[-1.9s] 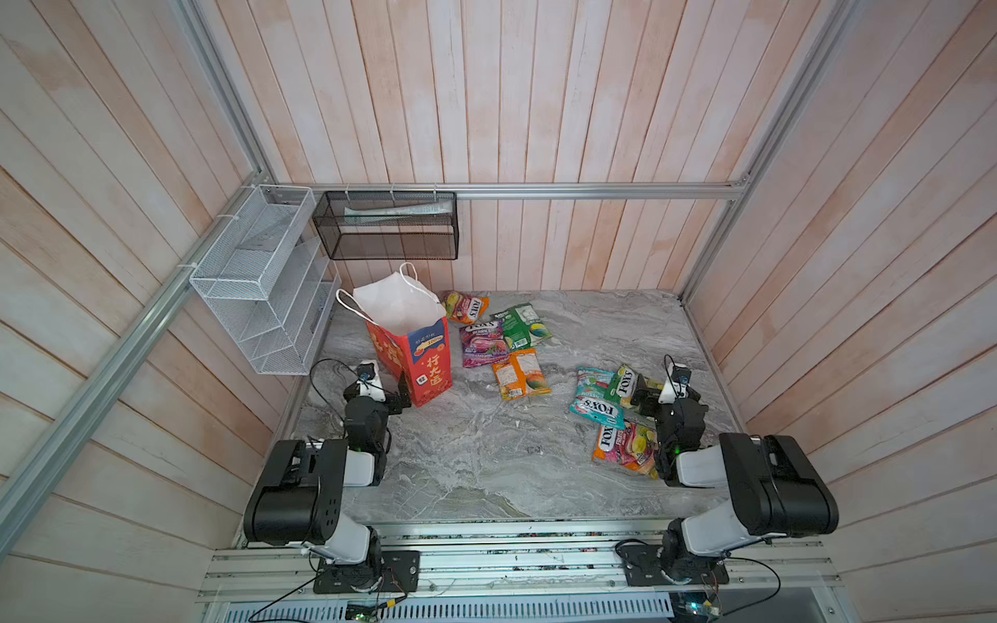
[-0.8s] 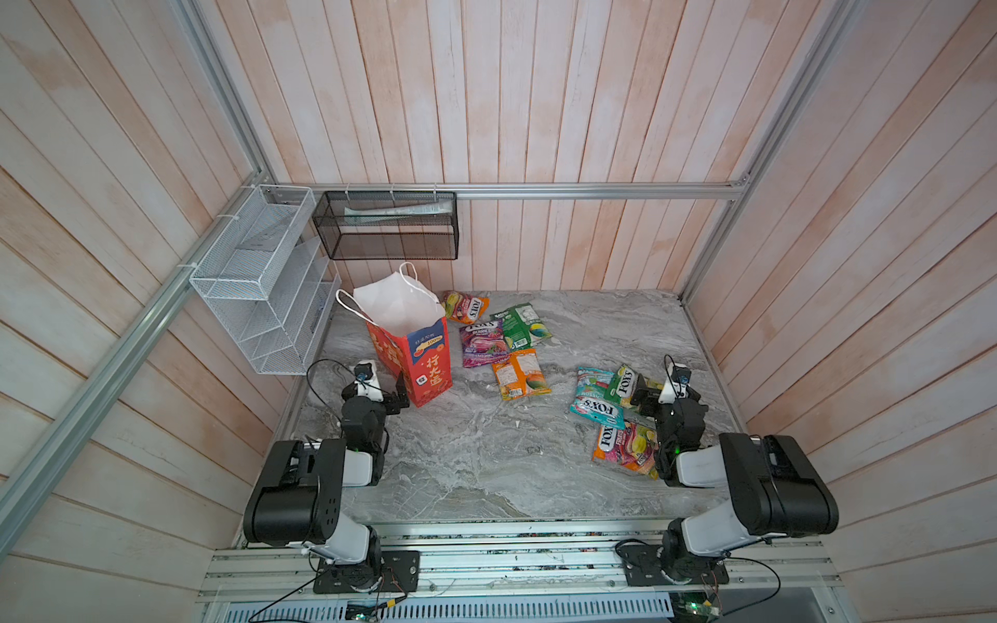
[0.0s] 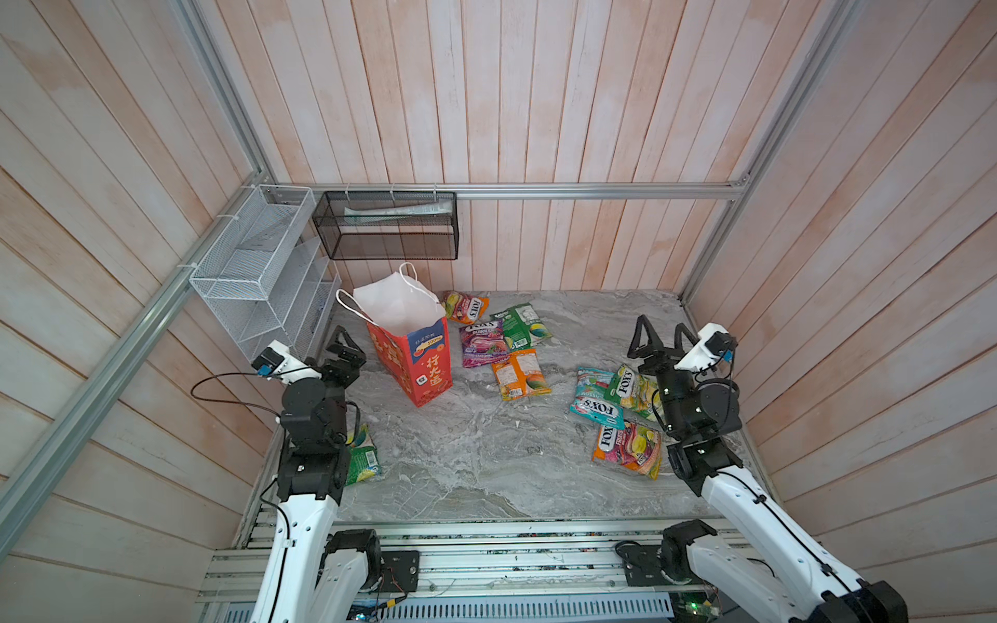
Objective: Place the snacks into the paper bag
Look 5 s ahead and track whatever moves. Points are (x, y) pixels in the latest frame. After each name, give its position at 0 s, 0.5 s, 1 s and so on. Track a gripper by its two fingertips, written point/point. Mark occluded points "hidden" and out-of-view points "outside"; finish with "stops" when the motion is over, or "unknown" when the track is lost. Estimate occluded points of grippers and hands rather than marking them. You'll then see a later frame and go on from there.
red paper bag: (408, 338) (408, 338) (408, 338) (417, 332) (444, 328) (456, 351) (467, 373) stops
robot's left gripper: (313, 357)/(343, 328) (365, 341)/(392, 310) (372, 326)/(390, 303) (387, 320)/(388, 318) (404, 326)/(404, 325) (424, 355)/(425, 355) (437, 365)/(438, 365) stops
robot's right gripper: (642, 317)/(678, 325) (630, 331)/(653, 352) (594, 361)/(620, 372) (597, 358)/(623, 368) (590, 357)/(625, 370) (575, 369)/(612, 381) (576, 385)/(606, 398) (585, 391)/(594, 395) (585, 387)/(586, 387) (565, 386)/(594, 395) (575, 385)/(600, 393)

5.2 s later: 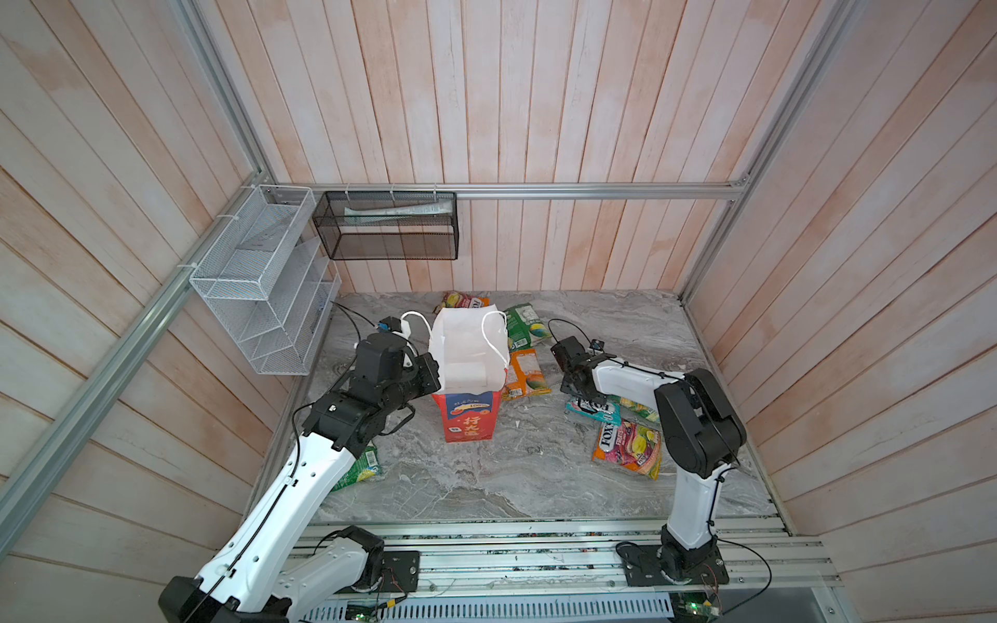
teal Fox's candy packet: (595, 396) (592, 394) (589, 396) (569, 372) (518, 351) (446, 334) (432, 350) (453, 351) (453, 352) hidden hidden
robot's right gripper: (575, 385)/(599, 392) (584, 385)/(587, 385) (571, 385)/(575, 386) (561, 364)/(565, 364) (523, 341)/(527, 341) (437, 332)/(441, 330) (429, 344)/(433, 344) (458, 345)/(462, 345) (447, 350)/(453, 350) (432, 356)/(455, 353) (504, 333)/(539, 331)

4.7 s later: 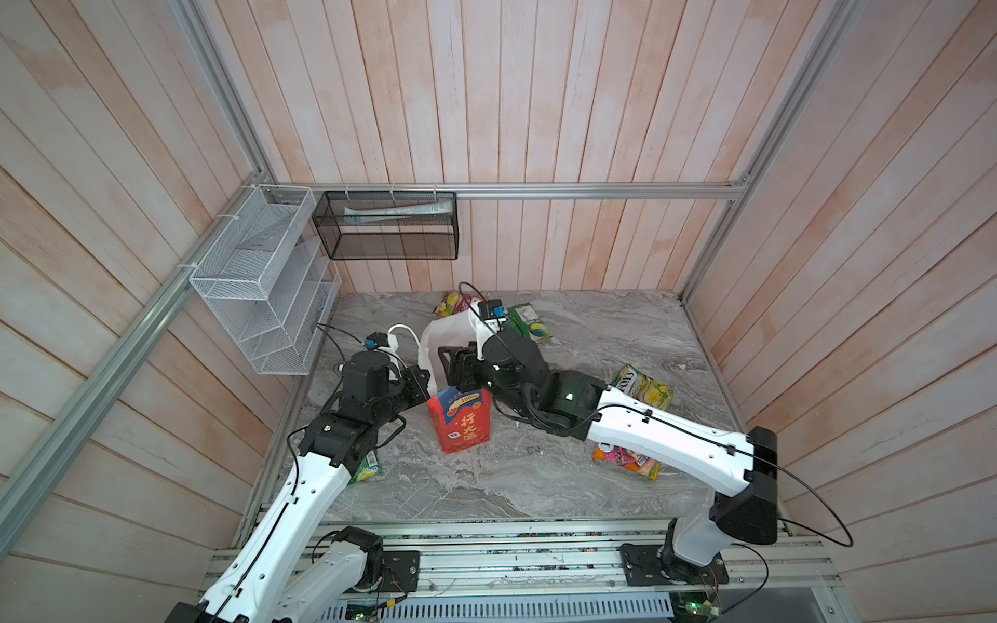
green-yellow Fox's candy packet: (637, 391) (637, 391) (637, 391) (637, 391) (636, 391) (636, 391) (636, 389) (636, 387) (635, 386) (622, 377) (612, 355)
robot's left gripper: (428, 375)/(429, 374) (412, 372)/(434, 362) (400, 355)/(422, 343) (405, 348)/(416, 342) (410, 343)/(411, 343) (414, 346)/(415, 346) stops
robot's right gripper: (440, 350)/(469, 345) (529, 347)/(566, 346) (565, 374)/(609, 376) (602, 370)/(647, 380) (633, 374)/(670, 397) (627, 395)/(661, 416) (626, 391)/(657, 413) (629, 391)/(652, 407) (636, 394)/(637, 395) (624, 385)/(625, 385) (614, 364)/(616, 365)

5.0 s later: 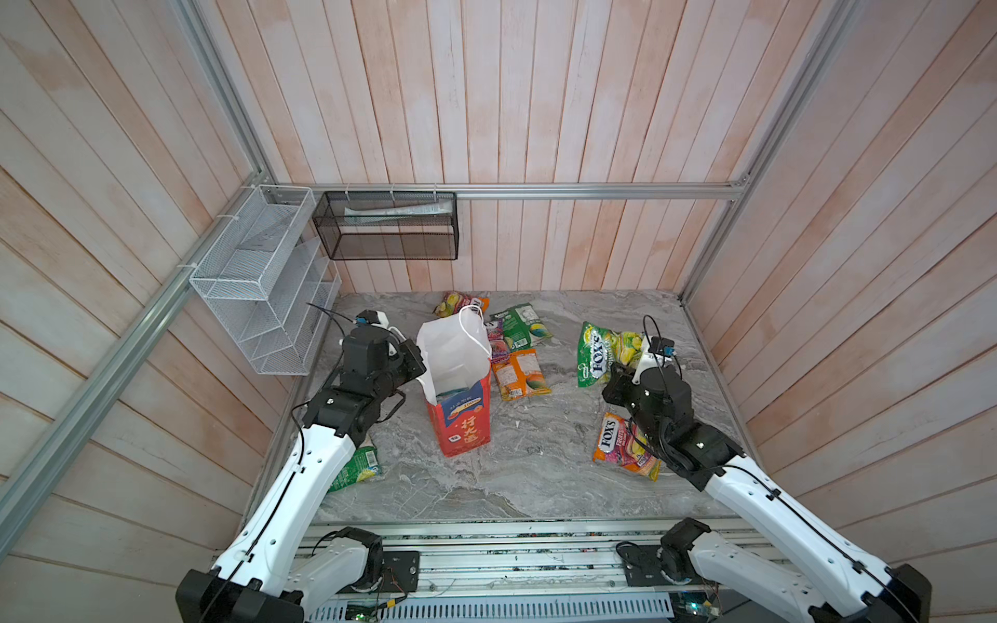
green-yellow Fox's candy packet: (612, 355) (551, 343) (490, 330) (453, 327) (452, 338) hidden (455, 394) stops
robot's right gripper: (614, 364)/(616, 365) (548, 334)/(550, 334) (467, 326)/(469, 326) (461, 332)/(462, 332) (459, 341)/(461, 341) (453, 343)/(465, 339) (442, 352)/(471, 343) (494, 369)/(536, 360) (574, 386)/(616, 393) (606, 420)/(642, 441) (617, 435)/(651, 459)

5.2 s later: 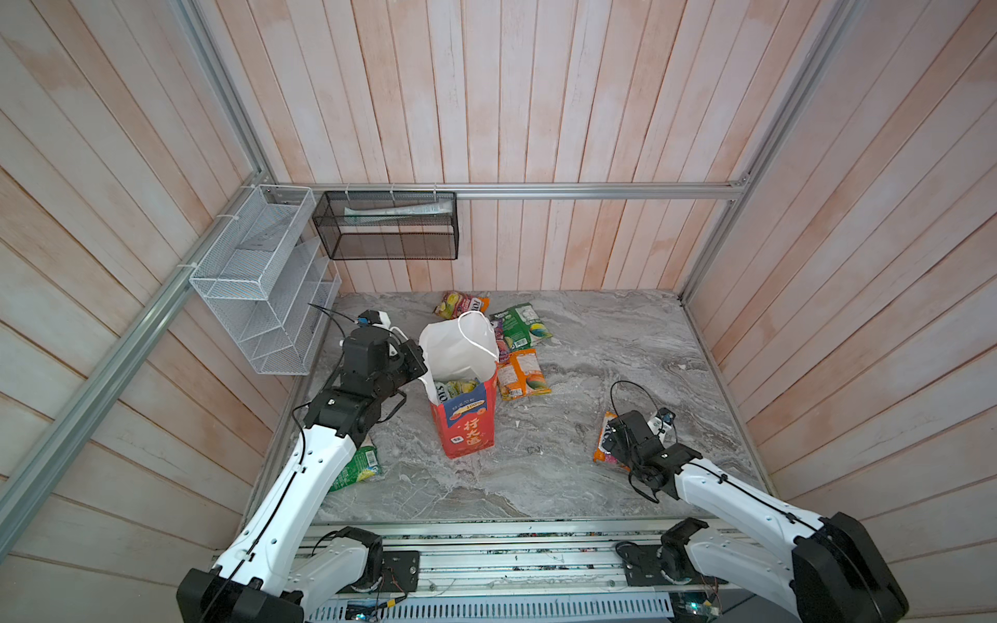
orange-pink Fox's candy packet: (626, 444) (617, 432) (608, 429) (611, 434) (627, 411) (625, 365) (550, 335) (490, 331) (456, 329) (455, 323) (460, 330)
robot's right gripper: (617, 437)/(649, 460) (618, 434)/(634, 443) (613, 430)/(614, 431) (619, 431)/(620, 432) (638, 410)/(639, 411) (646, 362)/(648, 363) (572, 326)/(574, 327) (486, 338)/(488, 337) (460, 336)/(462, 335) (456, 325)/(458, 325) (447, 343)/(449, 343)

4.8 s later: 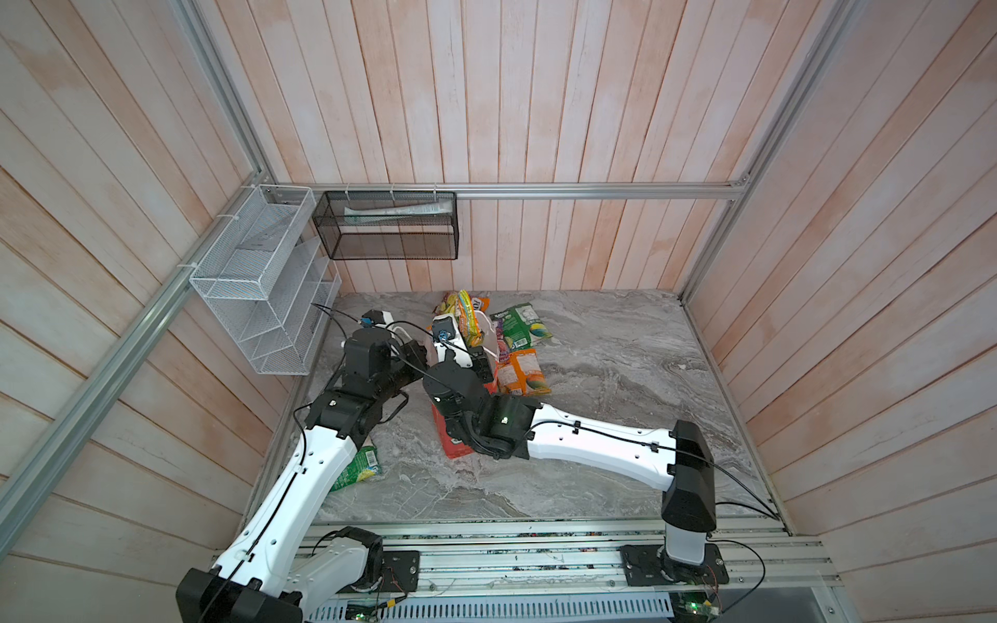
orange-pink Fox's candy packet: (460, 330) hidden hidden (460, 391) stops
green snack packet: (520, 327) (520, 327) (520, 327) (520, 327) (520, 327) (520, 327) (520, 327) (520, 327) (519, 327) (536, 321) (555, 310)
robot's right gripper: (455, 336)/(458, 336) (442, 347)/(450, 345) (439, 345)/(465, 337) (519, 307)/(558, 303) (554, 311)/(583, 317) (548, 331)/(569, 340) (540, 327)/(557, 336) (535, 324)/(549, 331) (536, 332)/(539, 333) (539, 335)/(539, 335) (559, 304)/(560, 304)

